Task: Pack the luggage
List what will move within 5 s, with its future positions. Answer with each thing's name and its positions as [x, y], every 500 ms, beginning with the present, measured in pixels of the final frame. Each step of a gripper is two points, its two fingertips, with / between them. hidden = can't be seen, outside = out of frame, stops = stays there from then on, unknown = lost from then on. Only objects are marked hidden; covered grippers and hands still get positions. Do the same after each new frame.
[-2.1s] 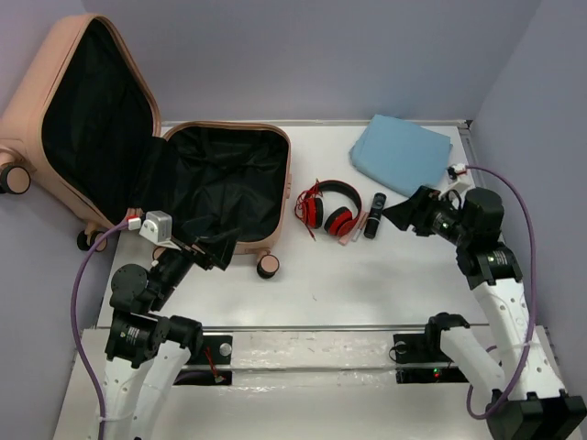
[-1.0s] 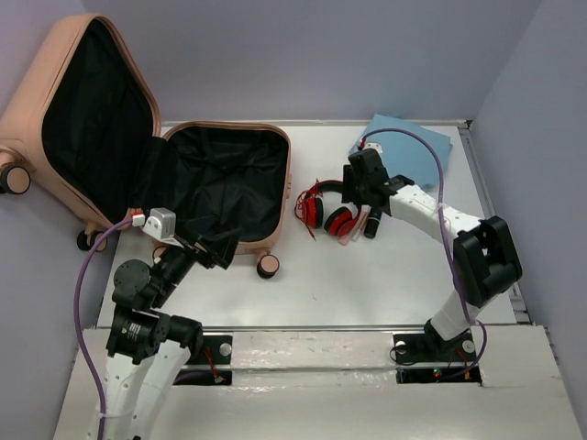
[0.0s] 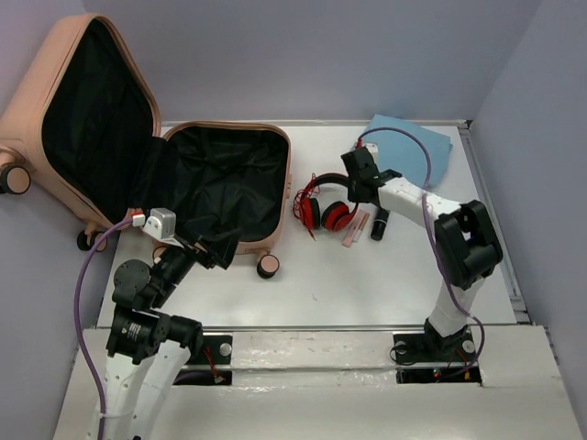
red and black headphones: [327, 203] [297, 167] [235, 182] [212, 206] stops
black bottle: [382, 218] [380, 218] [379, 218] [379, 218] [384, 215] [372, 202] [290, 173] [263, 193] stops
robot's right gripper: [359, 194]/[361, 194] [347, 150]/[349, 150] [245, 171]/[259, 170] [330, 182]/[350, 183] [377, 218]/[398, 223] [385, 203]/[398, 207] [270, 173]/[283, 171] [291, 187]/[310, 185] [364, 223]/[375, 224] [361, 224]/[371, 225] [366, 224]/[370, 224]

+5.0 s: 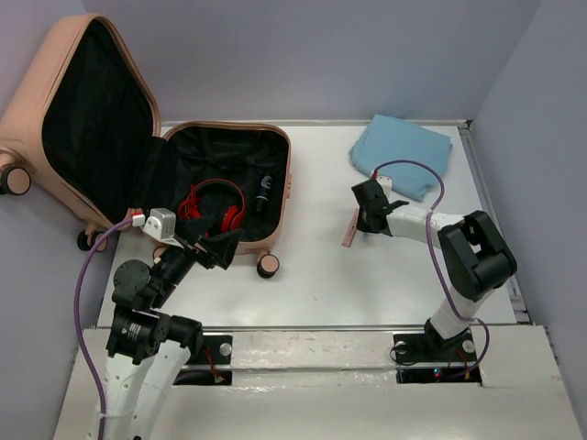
slim pink cosmetic tube: hidden [269, 170] [240, 185] [227, 180] stops
narrow pink box: [351, 227] [351, 227] [352, 227] [348, 220] [310, 205] [207, 196] stops
folded blue cloth: [401, 156] [401, 156] [401, 156] [401, 156] [401, 156] [401, 156] [400, 155] [383, 190] [378, 210] stops
robot's left gripper: [216, 215]/[242, 227] [216, 215]/[242, 227] [216, 215]/[241, 226] [217, 215]/[242, 227] [217, 215]/[242, 227] [217, 216]/[242, 227] [220, 215]/[244, 224] [257, 213]/[272, 217] [319, 201]/[346, 208] [327, 183]/[356, 190] [325, 183]/[351, 189]
robot's right gripper: [366, 224]/[370, 224] [323, 184]/[327, 184] [298, 176]/[320, 176] [350, 222]/[366, 223] [314, 174]/[317, 174] [360, 164]/[383, 173] [414, 186]/[420, 192] [383, 226]/[385, 227] [391, 229]/[413, 246] [395, 219]/[413, 231] [408, 220]/[412, 223]

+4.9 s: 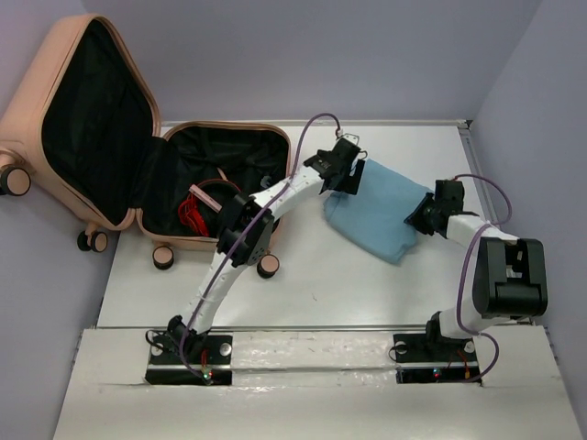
pink hard-shell suitcase: [145, 152] [145, 152] [145, 152] [145, 152] [145, 152] [145, 152] [145, 152] [149, 152] [192, 156] [232, 174] [232, 176]
folded blue cloth: [378, 210] [378, 210] [380, 213] [325, 140] [215, 173] [216, 173] [216, 173] [215, 173] [215, 171] hidden hidden
robot's left gripper: [324, 181]/[350, 187] [346, 192]/[354, 193] [352, 194]/[353, 194] [301, 118]/[303, 118] [154, 152]/[180, 134] [59, 235]/[80, 201] [66, 193]/[89, 167] [64, 181]/[64, 180] [152, 180]/[153, 180] [284, 179]/[325, 192] [179, 122]/[210, 109]
robot's right gripper: [408, 220]/[412, 223] [406, 220]/[409, 223] [407, 211]/[410, 214] [350, 144]/[353, 146] [238, 180]/[261, 181] [245, 155]/[268, 150] [281, 213]/[303, 204] [281, 219]/[295, 215] [283, 215]/[284, 215] [331, 225]/[332, 225] [338, 211]/[362, 209]

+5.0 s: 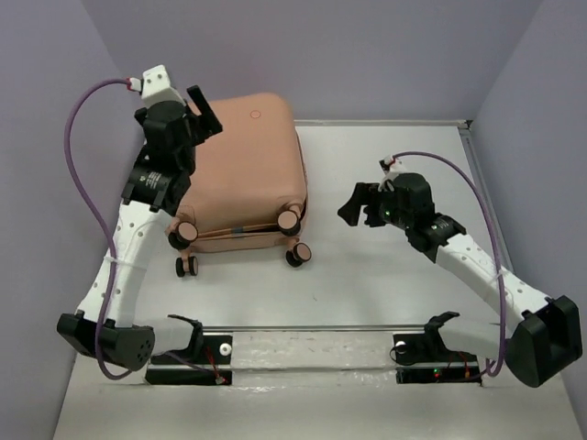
pink hard-shell suitcase: [232, 176] [232, 176] [236, 174] [250, 175] [252, 175] [251, 174] [250, 173] [281, 169] [321, 158] stops
robot's left gripper: [178, 122]/[210, 109] [130, 185]/[149, 162] [153, 215]/[160, 200] [160, 187]/[174, 172] [148, 115]/[168, 95] [154, 109]/[173, 90] [158, 119]/[177, 101] [162, 135]/[182, 118] [182, 151]/[202, 136] [208, 142]/[226, 129] [234, 155]/[248, 145]
robot's right gripper: [338, 211]/[362, 209] [275, 223]/[302, 210] [288, 210]/[312, 203] [390, 180]/[402, 181] [288, 230]/[313, 216] [238, 249]/[261, 229] [244, 252]/[258, 240] [324, 233]/[341, 223] [380, 194]/[412, 198] [424, 156]/[425, 156] [392, 175]/[392, 176]

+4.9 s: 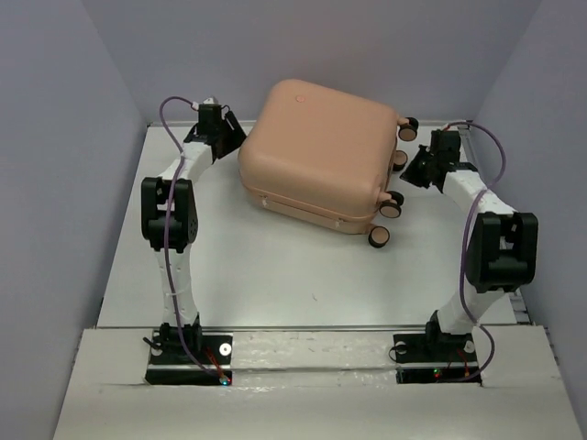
pink hard-shell suitcase: [321, 158] [308, 160] [291, 174] [291, 175] [291, 175] [291, 175] [291, 175] [291, 175] [292, 175] stops
robot's left gripper: [233, 148]/[249, 139] [220, 189]/[232, 178] [247, 239]/[262, 232] [246, 240]/[264, 233] [252, 237]/[262, 233] [271, 236]/[273, 236] [283, 249]/[284, 249] [283, 247]/[284, 247] [285, 243]/[287, 243] [283, 237]/[285, 237] [261, 231]/[271, 230]
robot's right gripper: [401, 175]/[402, 175] [370, 159]/[371, 159] [319, 110]/[332, 119] [342, 72]/[352, 80] [343, 217]/[343, 217] [339, 244]/[351, 239] [330, 242]/[340, 236] [328, 233]/[330, 232] [318, 254]/[319, 253] [299, 254]/[300, 253] [276, 250]/[277, 250]

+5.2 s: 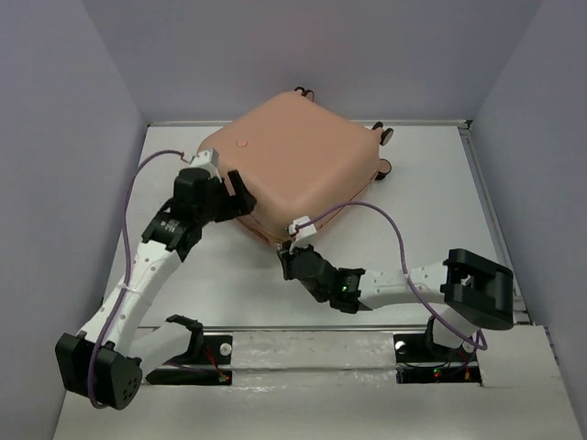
pink hard-shell suitcase: [291, 171] [290, 173] [290, 173] [289, 178] [288, 184] [288, 186] [288, 186] [288, 186] [288, 186] [290, 186] [299, 187]
robot's left gripper: [229, 203]/[254, 197] [178, 128]/[202, 114] [200, 152]/[214, 142] [201, 188]/[212, 177] [196, 212]/[216, 198] [190, 134]/[212, 118] [198, 158]/[214, 141] [203, 217]/[215, 206] [209, 230]/[215, 224] [219, 233]/[219, 233] [236, 223]/[236, 223]
robot's right gripper: [275, 253]/[276, 253] [311, 252]/[316, 251] [362, 209]/[363, 209] [354, 175]/[355, 175] [357, 159]/[381, 164] [340, 176]/[365, 173] [360, 227]/[370, 225] [355, 243]/[367, 241] [349, 238]/[359, 235] [348, 239]/[349, 238] [295, 266]/[295, 265]

